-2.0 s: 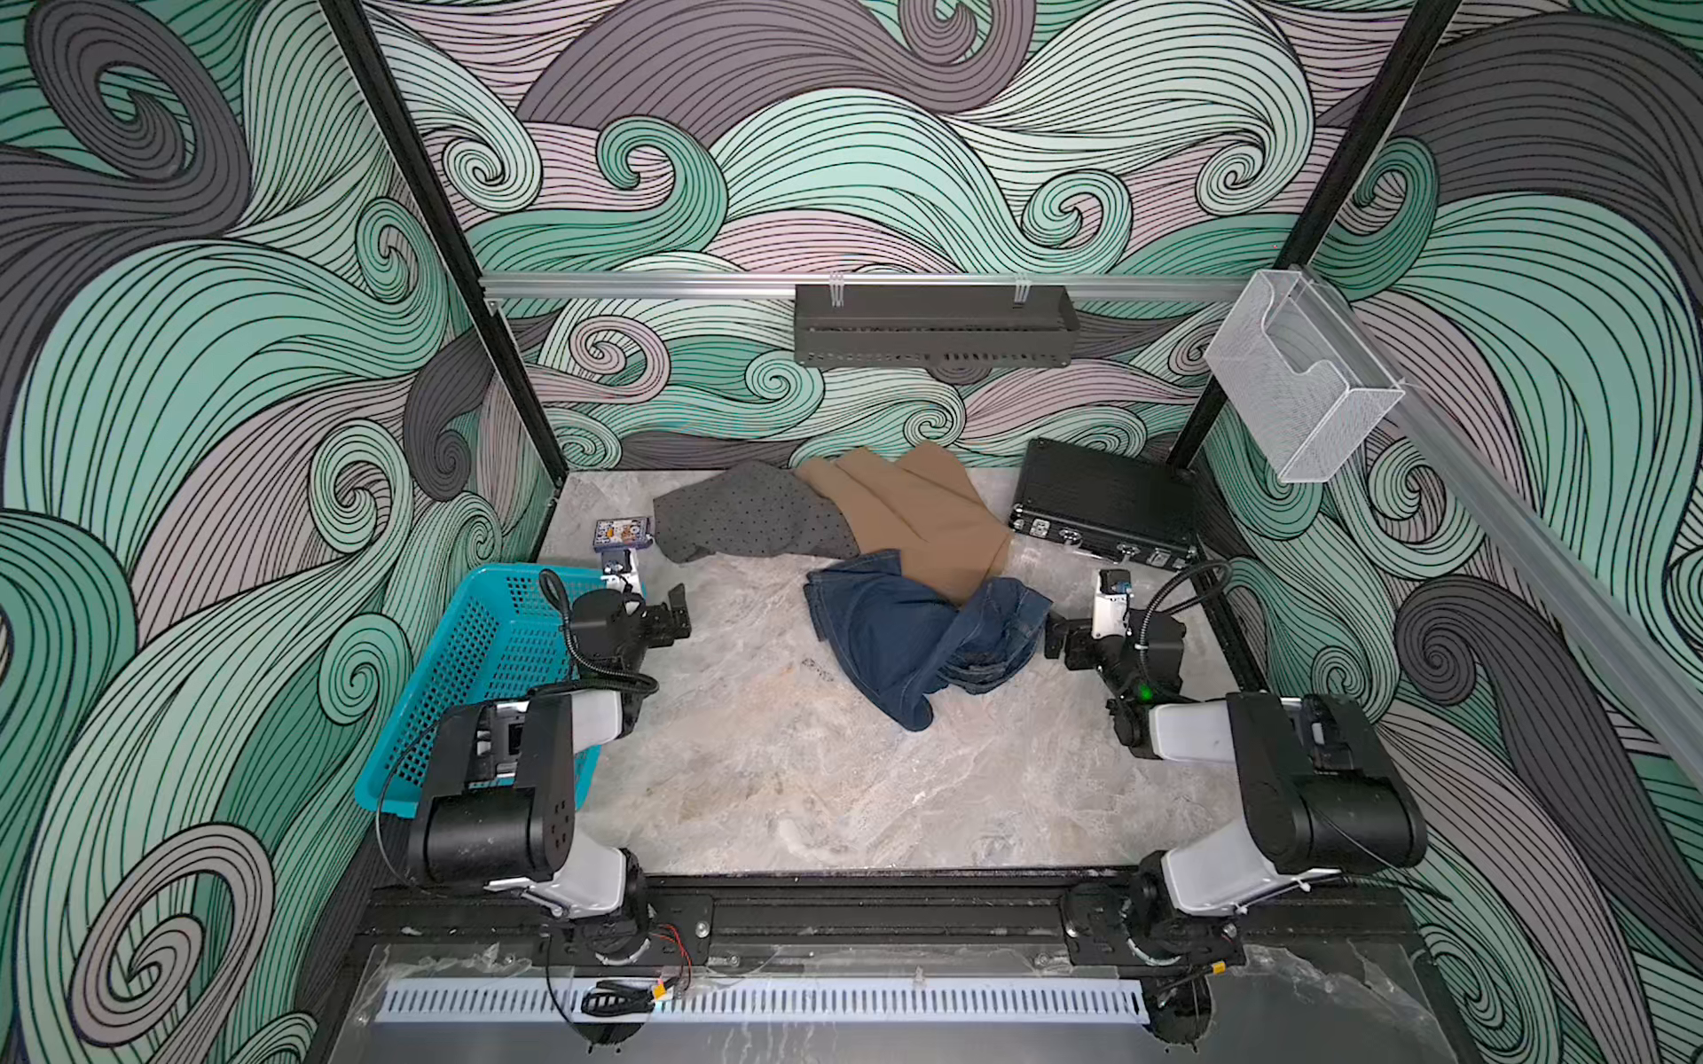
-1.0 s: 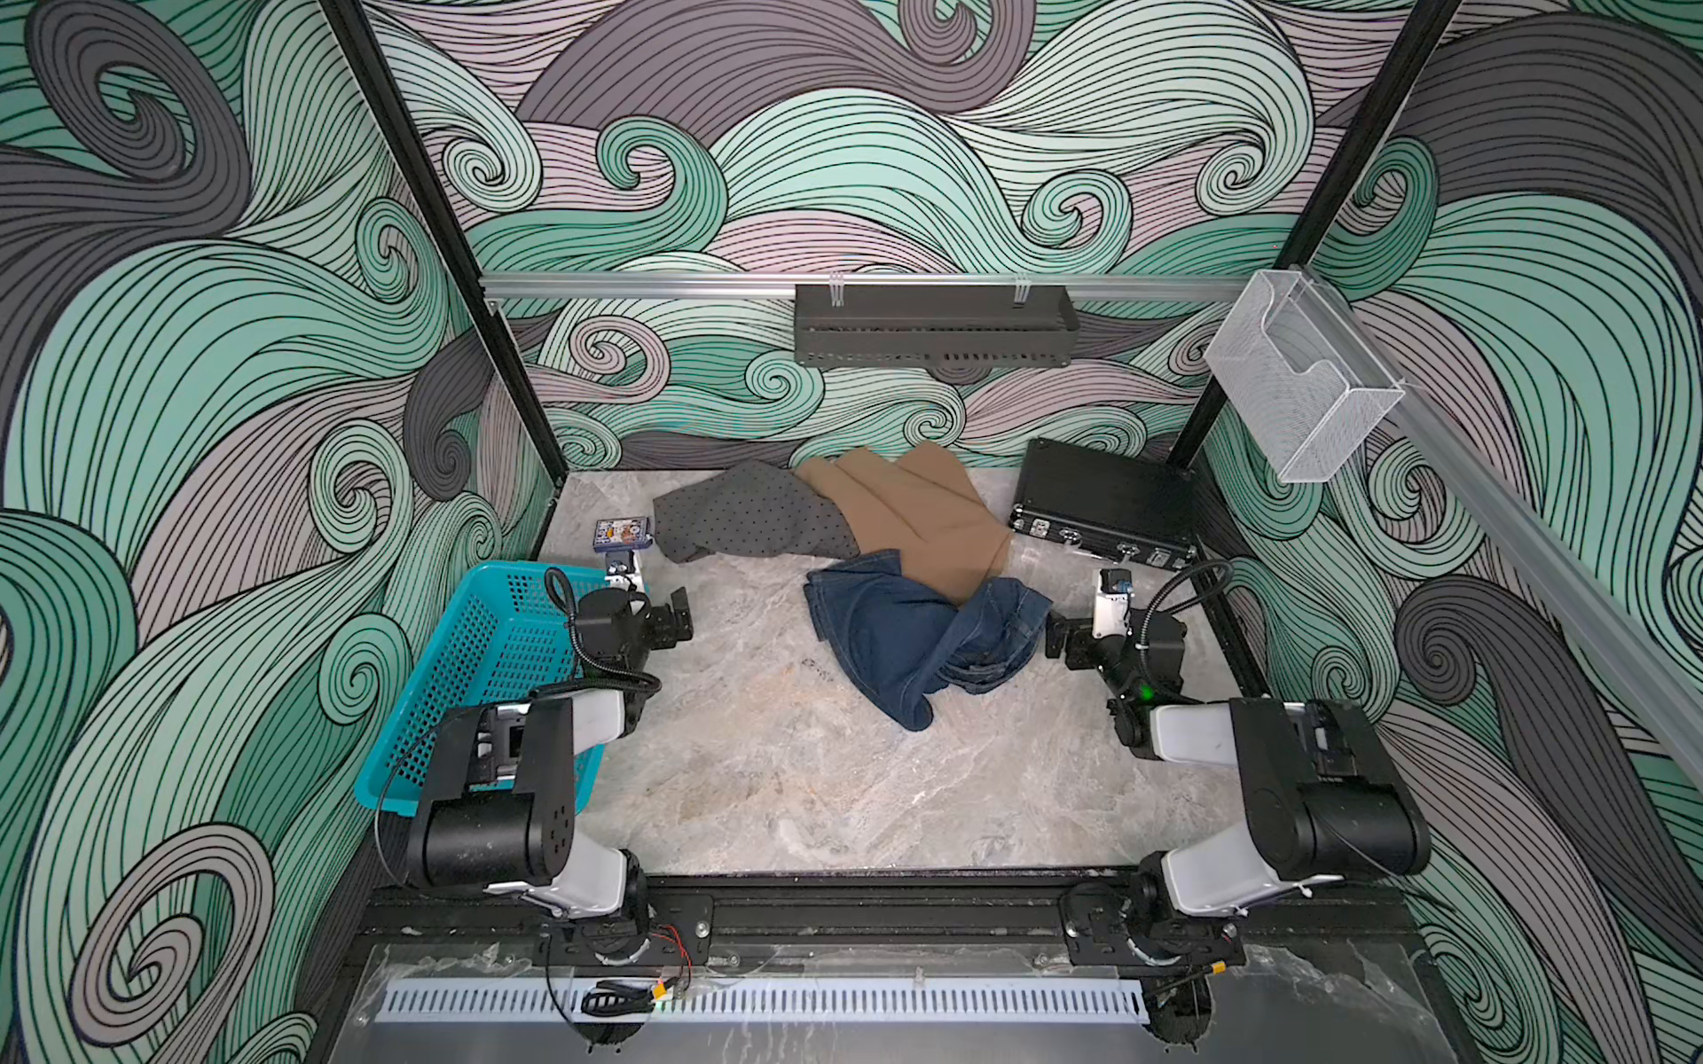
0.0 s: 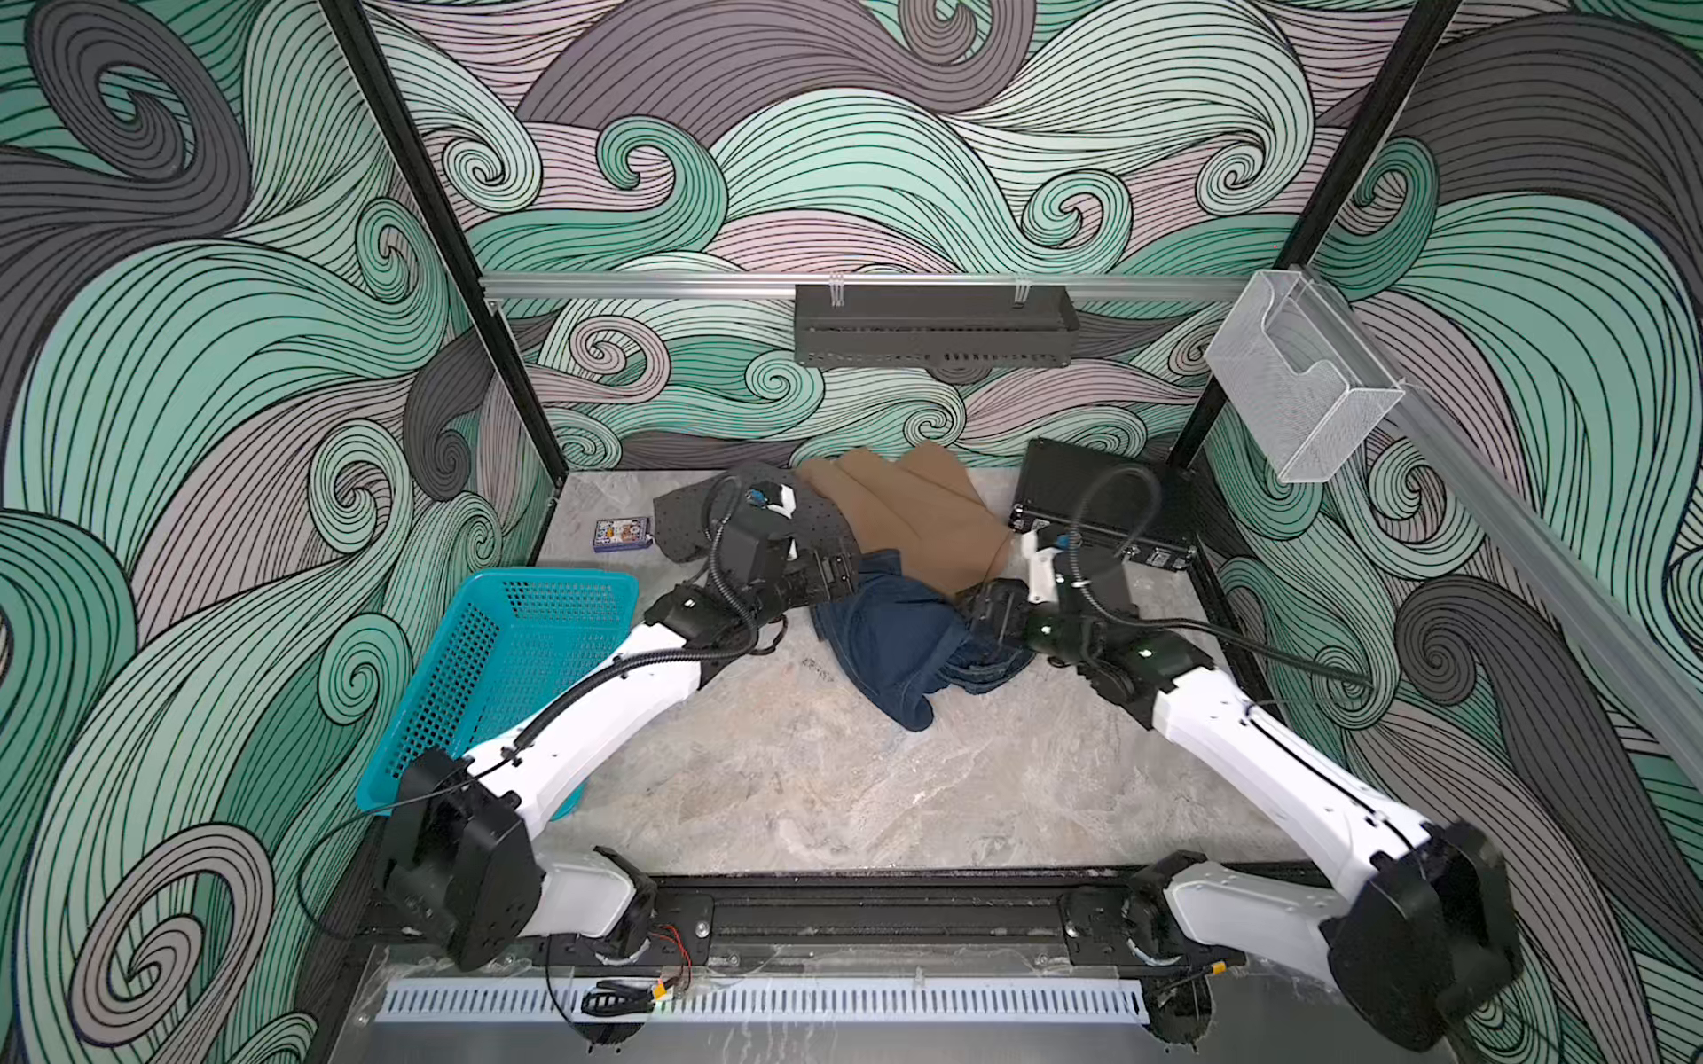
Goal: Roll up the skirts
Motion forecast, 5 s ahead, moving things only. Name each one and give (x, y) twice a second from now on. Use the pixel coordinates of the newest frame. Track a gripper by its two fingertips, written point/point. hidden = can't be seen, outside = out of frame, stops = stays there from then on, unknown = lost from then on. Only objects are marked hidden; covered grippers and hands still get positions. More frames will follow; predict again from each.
blue denim skirt: (918, 633) (923, 633) (928, 633) (920, 630) (910, 626) (899, 622) (906, 640) (890, 633) (918, 597) (896, 539) (916, 595)
robot's left gripper: (797, 566)/(855, 553) (817, 685)/(873, 665) (856, 677)/(897, 651) (877, 621)/(878, 620) (846, 540)/(848, 540) (776, 471)/(816, 443) (831, 595)/(887, 590) (902, 677)/(951, 695) (871, 580)/(872, 580) (650, 444)/(692, 419) (759, 632)/(823, 612)
robot's right gripper: (954, 602)/(1008, 613) (970, 643)/(1023, 657) (991, 630)/(1034, 653) (1000, 625)/(1002, 626) (996, 596)/(997, 597) (979, 519)/(998, 532) (1003, 622)/(1044, 649) (986, 625)/(1020, 650) (1006, 600)/(1009, 603) (1045, 576)/(1048, 578) (1051, 612)/(1093, 645)

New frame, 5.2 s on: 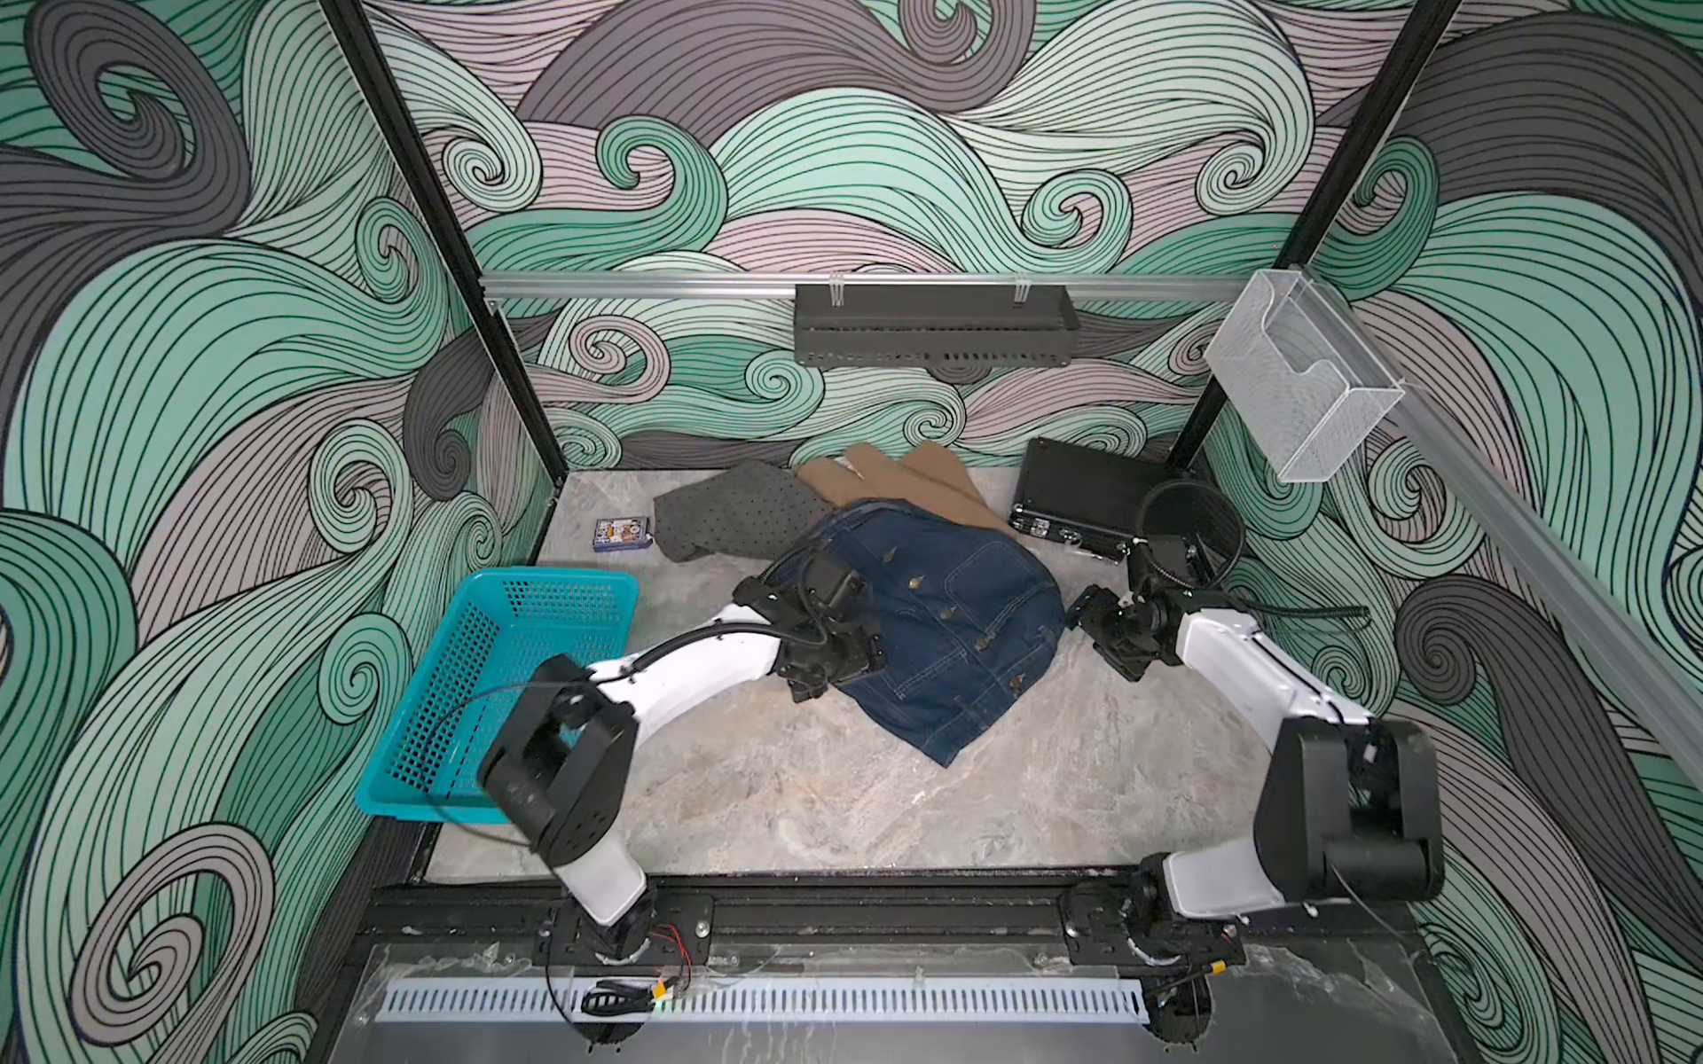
blue denim skirt: (923, 617) (909, 615) (888, 623) (879, 645) (878, 642) (894, 536) (913, 421) (903, 543) (893, 665) (891, 689) (891, 689)
robot's left gripper: (830, 688)/(887, 666) (869, 692)/(870, 691) (750, 653)/(790, 631) (764, 771)/(794, 751) (799, 778)/(814, 767) (802, 526)/(804, 524) (795, 478)/(797, 476) (751, 770)/(794, 747) (726, 644)/(769, 614) (732, 629)/(767, 604) (756, 614)/(757, 613)
robot's right gripper: (1065, 620)/(1104, 655) (1049, 619)/(1051, 621) (1013, 634)/(1037, 658) (1004, 703)/(1037, 725) (998, 720)/(1010, 728) (1010, 560)/(1012, 562) (1027, 493)/(1028, 495) (1031, 736)/(1052, 753) (992, 590)/(1025, 607) (929, 547)/(955, 556) (946, 567)/(948, 568)

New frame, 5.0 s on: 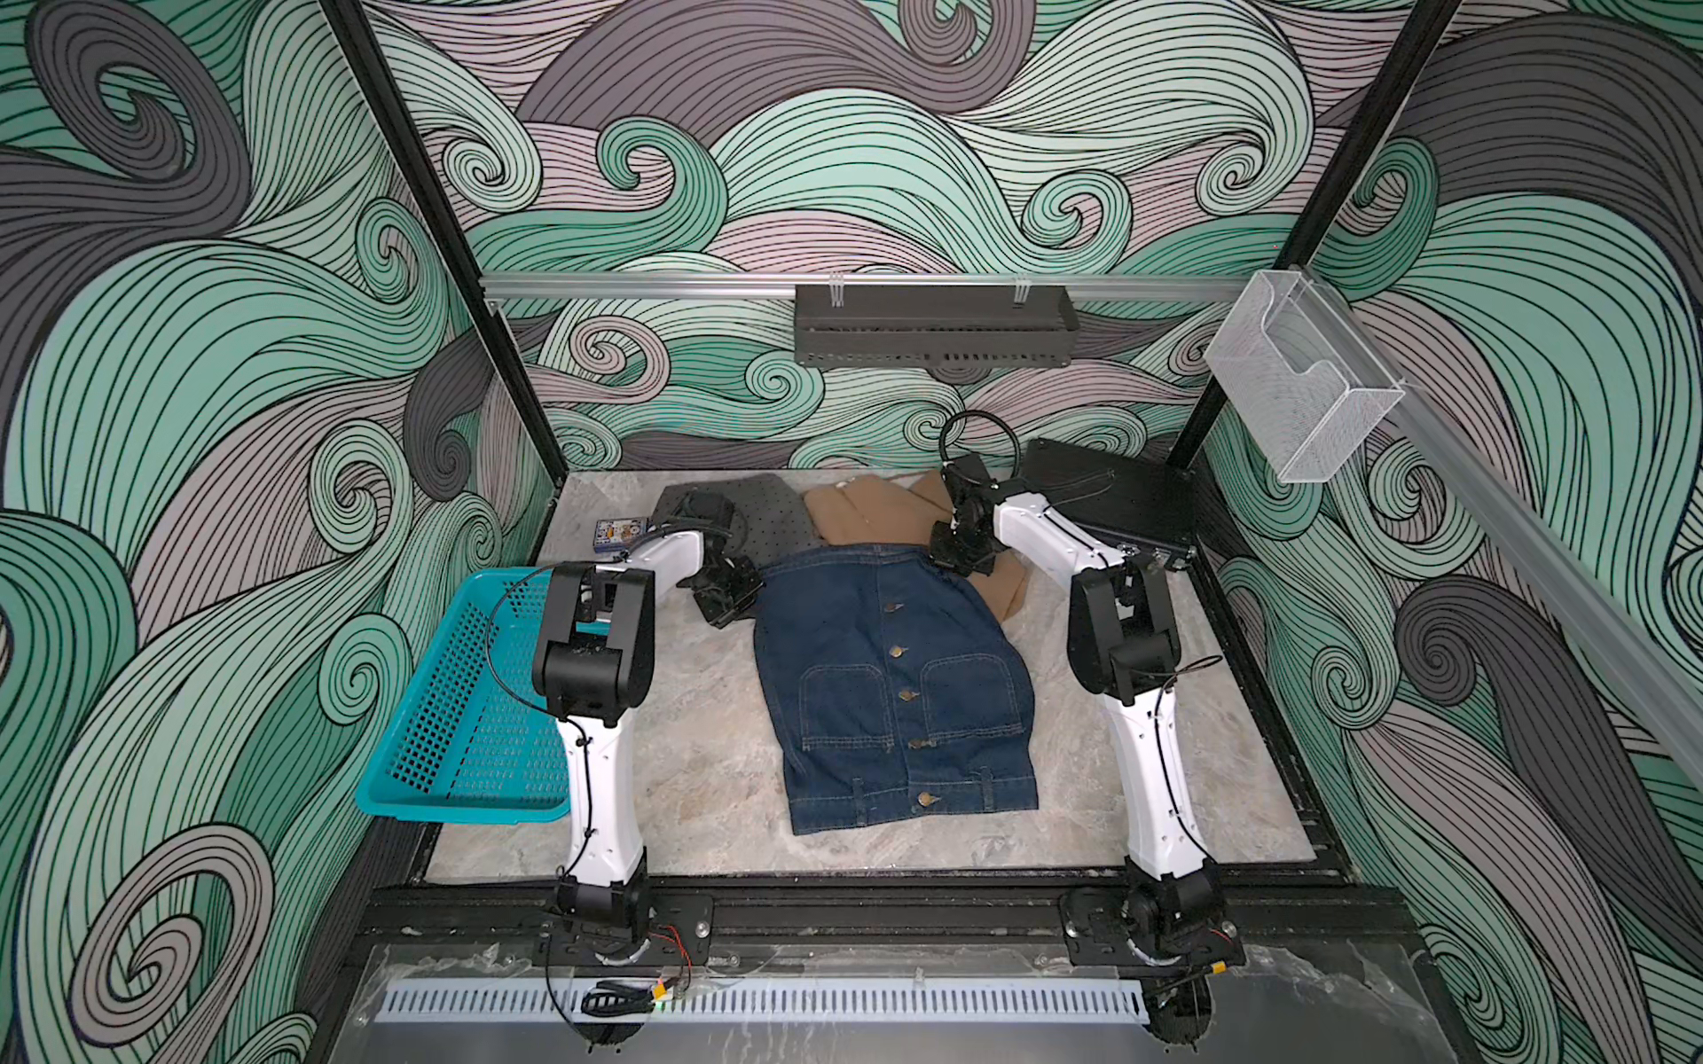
blue denim skirt: (891, 689) (894, 673) (891, 676) (891, 676) (891, 676) (891, 676) (892, 675) (897, 670) (901, 666) (902, 665) (892, 652)
robot's left gripper: (756, 614)/(757, 613) (747, 599)/(748, 598) (749, 601)/(749, 600) (752, 601)/(753, 600) (752, 601)/(753, 600) (751, 602)/(752, 601) (746, 603)/(748, 602) (722, 577)/(758, 546) (722, 582)/(762, 555) (732, 567)/(769, 550) (760, 560)/(766, 556)
robot's right gripper: (946, 567)/(948, 568) (1009, 514)/(1025, 525) (967, 530)/(999, 546) (934, 548)/(967, 562) (921, 570)/(952, 581) (940, 577)/(942, 578) (1007, 519)/(1009, 520) (1083, 528)/(1109, 549) (879, 698)/(924, 697) (776, 788)/(821, 765) (829, 779)/(831, 778)

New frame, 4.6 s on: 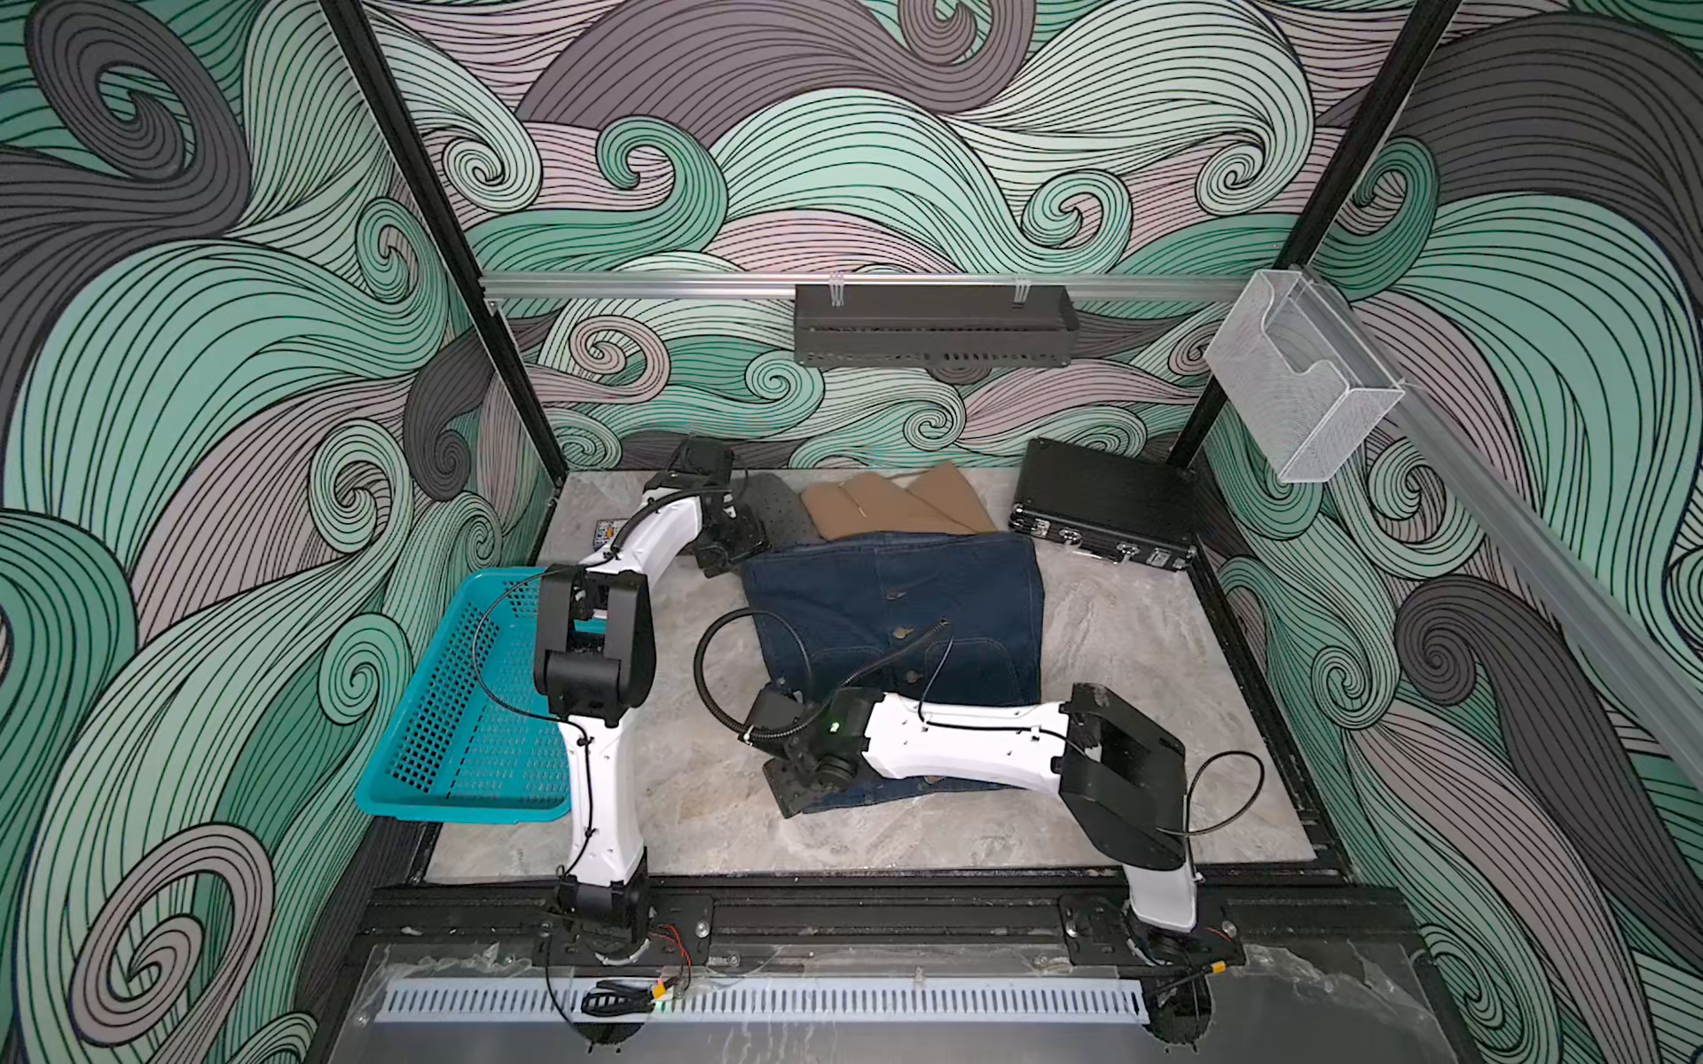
blue denim skirt: (902, 665) (889, 648) (876, 632) (850, 689) (870, 698) stops
robot's left gripper: (736, 565)/(772, 549) (760, 559)/(762, 558) (733, 474)/(735, 473) (692, 561)/(694, 559) (852, 515)/(854, 515) (825, 518)/(874, 504) (783, 609)/(835, 594) (799, 697)/(840, 675) (786, 695)/(811, 681) (836, 758)/(887, 761) (891, 812)/(926, 871)
robot's right gripper: (785, 788)/(828, 765) (831, 779)/(834, 778) (848, 744)/(851, 742) (886, 796)/(888, 795) (961, 782)/(964, 783) (983, 774)/(1010, 788) (971, 782)/(975, 785) (980, 794)/(1000, 807) stops

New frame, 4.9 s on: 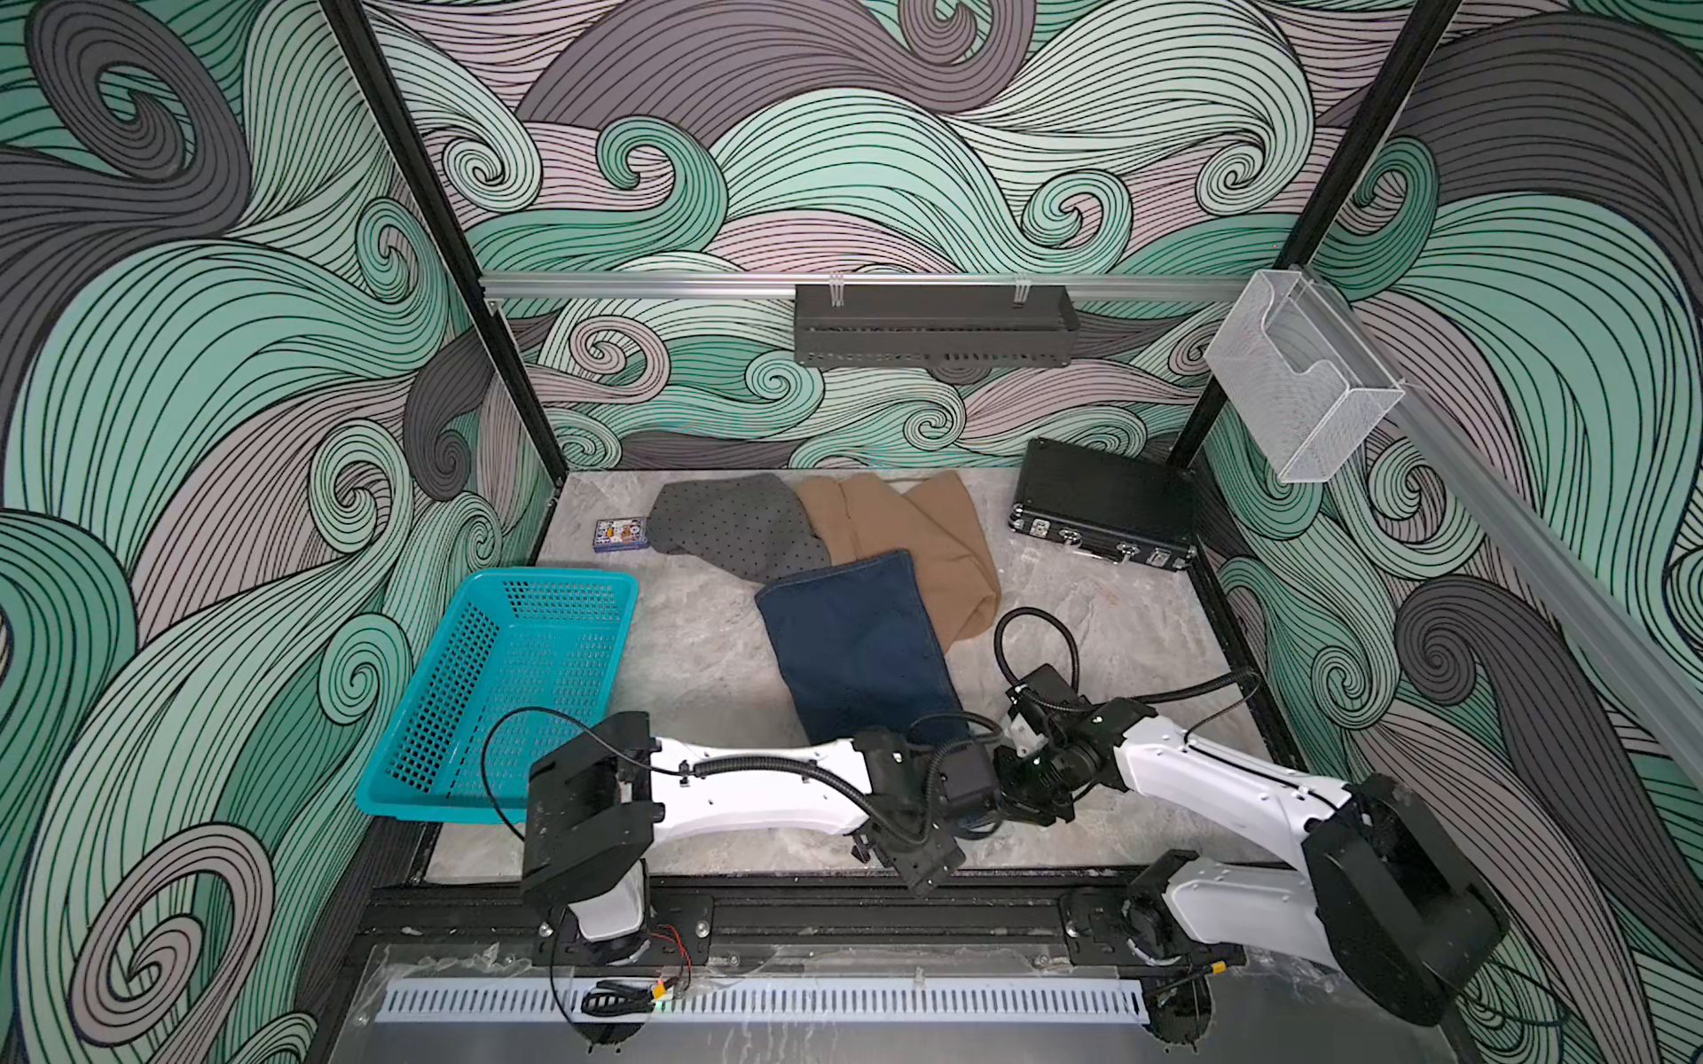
blue denim skirt: (876, 702) (876, 702) (876, 702) (861, 690) (850, 684) (846, 684) (846, 684) (846, 684) (838, 678) (826, 673) (820, 673)
robot's left gripper: (892, 814)/(933, 869) (878, 818)/(894, 863) (883, 835)/(884, 840) (833, 798)/(835, 804) (769, 731)/(802, 763) (737, 726)/(789, 740) (708, 715)/(751, 683) (715, 711)/(755, 677) (694, 700)/(737, 664) (709, 731)/(750, 691) (739, 752)/(772, 716)
robot's right gripper: (980, 807)/(1000, 814) (978, 782)/(1002, 792) (970, 776)/(999, 786) (951, 776)/(975, 780) (932, 757)/(962, 752) (902, 764)/(934, 738) (875, 848)/(890, 788) (871, 819)/(879, 781) (863, 794)/(868, 787) (821, 793)/(827, 792) (804, 787)/(811, 789)

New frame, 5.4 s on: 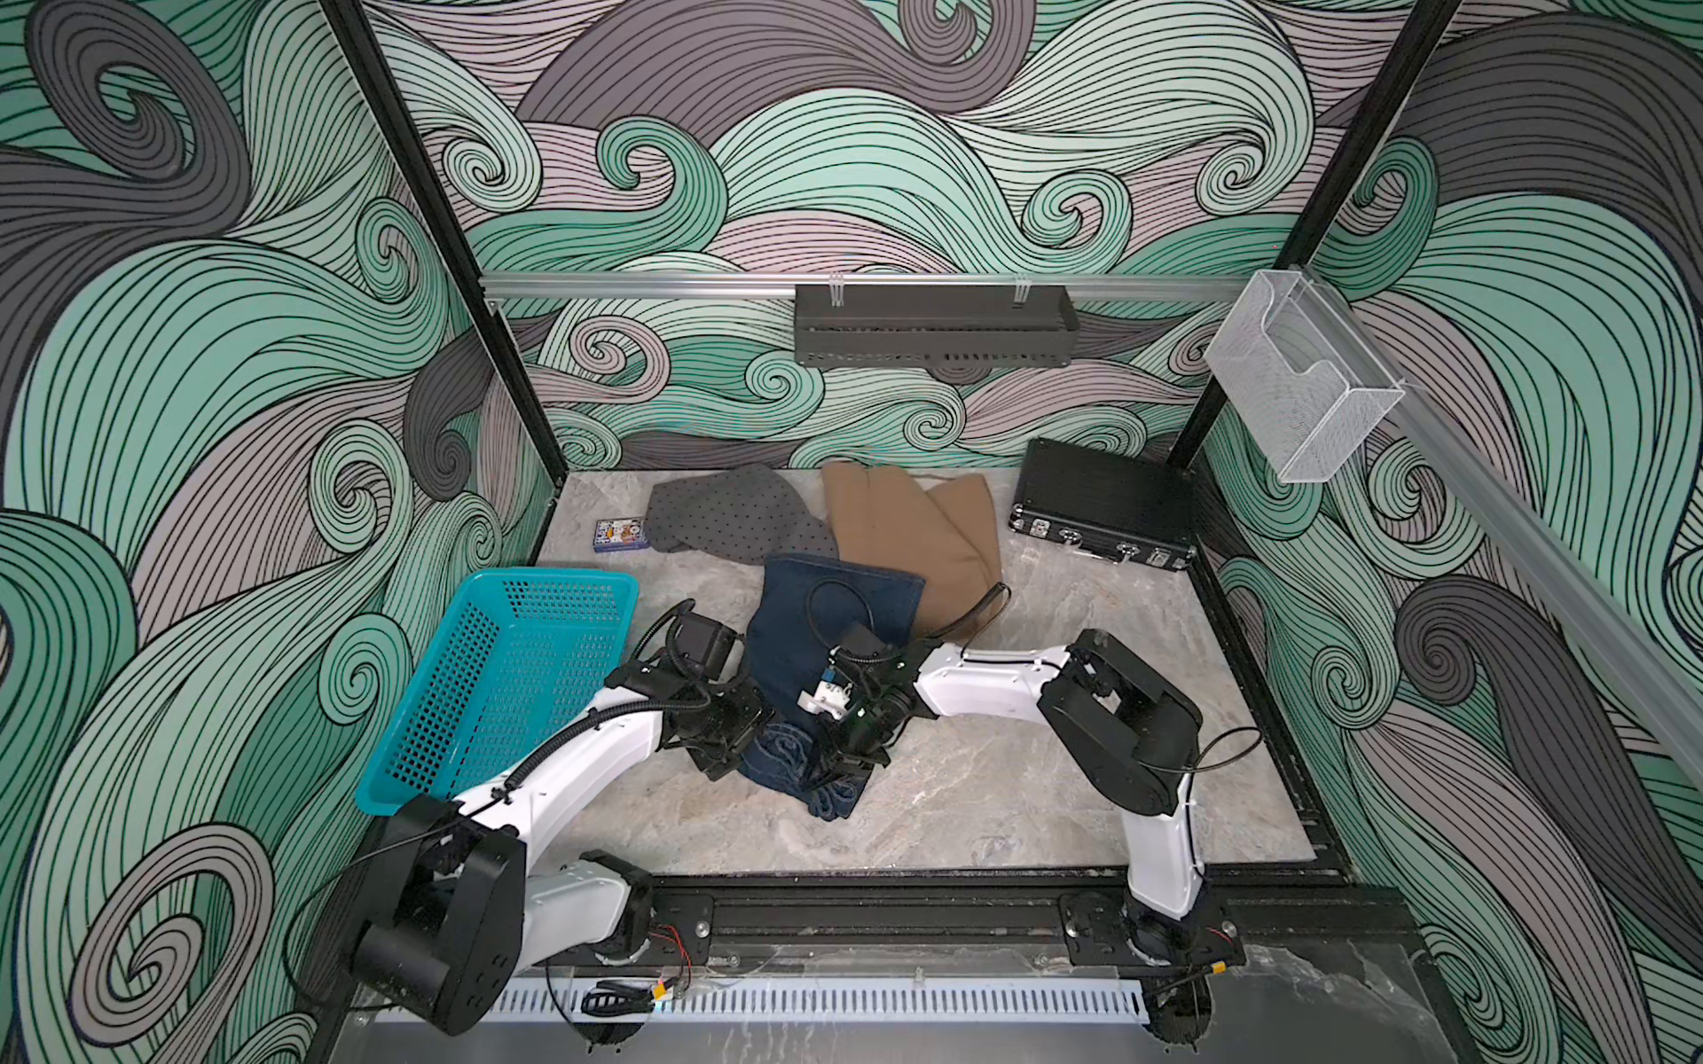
robot's left gripper: (746, 758)/(780, 721) (758, 737)/(761, 735) (743, 720)/(746, 717) (731, 701)/(734, 698) (730, 700)/(733, 697) (717, 700)/(747, 675) (710, 687)/(749, 657) (695, 764)/(749, 721) (758, 732)/(760, 730) (766, 709)/(768, 707) (767, 709)/(769, 707)
robot's right gripper: (805, 787)/(811, 788) (801, 782)/(811, 783) (837, 752)/(855, 747) (792, 781)/(820, 738) (767, 749)/(805, 715) (799, 727)/(802, 725) (794, 730)/(797, 729) (794, 729)/(797, 729) (790, 731)/(792, 730) (799, 737)/(821, 725) (805, 783)/(829, 723)

